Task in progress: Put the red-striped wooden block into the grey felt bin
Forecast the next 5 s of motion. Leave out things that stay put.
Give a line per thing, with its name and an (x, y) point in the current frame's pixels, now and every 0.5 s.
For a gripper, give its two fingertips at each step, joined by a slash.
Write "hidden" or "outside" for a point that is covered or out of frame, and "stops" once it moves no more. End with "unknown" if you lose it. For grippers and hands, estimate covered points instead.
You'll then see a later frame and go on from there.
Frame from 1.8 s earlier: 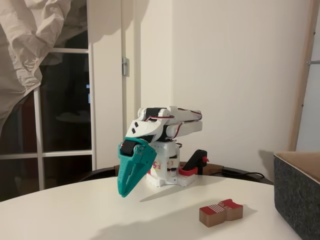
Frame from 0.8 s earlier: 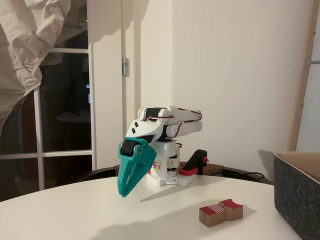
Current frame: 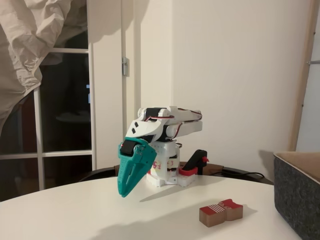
teal gripper: (123, 196)/(121, 194) (123, 196)/(121, 194) (123, 196)/(120, 194) (121, 181)/(117, 177) (136, 128)/(135, 112) (192, 103)/(203, 69) (230, 158)/(251, 140) (208, 169)/(224, 178) (207, 176)/(232, 194) (210, 188)/(247, 206) (203, 195)/(244, 213)

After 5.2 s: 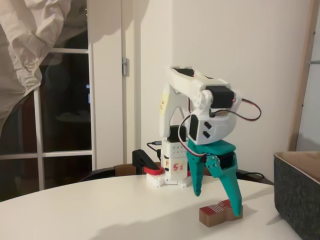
red-striped wooden block: (221, 212) (221, 212) (221, 212) (221, 212) (221, 212) (224, 215) (224, 218) (221, 216) (226, 202) (249, 176) (288, 134)
teal gripper: (198, 196)/(238, 215) (198, 195)/(234, 217) (198, 194)/(231, 219) (200, 195)/(230, 221) (211, 203)/(238, 226) (220, 209)/(241, 230) (218, 213)/(229, 227) (216, 211)/(226, 224) (220, 200)/(230, 209) (243, 178)/(255, 181) (276, 134)/(295, 131)

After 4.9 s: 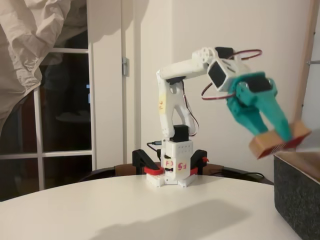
red-striped wooden block: (280, 140) (318, 111) hidden hidden hidden hidden hidden hidden hidden hidden hidden
teal gripper: (268, 140)/(289, 140) (306, 112)/(319, 97) (319, 154)/(319, 143) (319, 149)/(319, 118) (272, 111)/(277, 73) (211, 93)/(214, 56) (115, 131)/(96, 115) (117, 154)/(104, 143) (119, 178)/(113, 172) (122, 193)/(119, 190) (123, 194)/(119, 191)

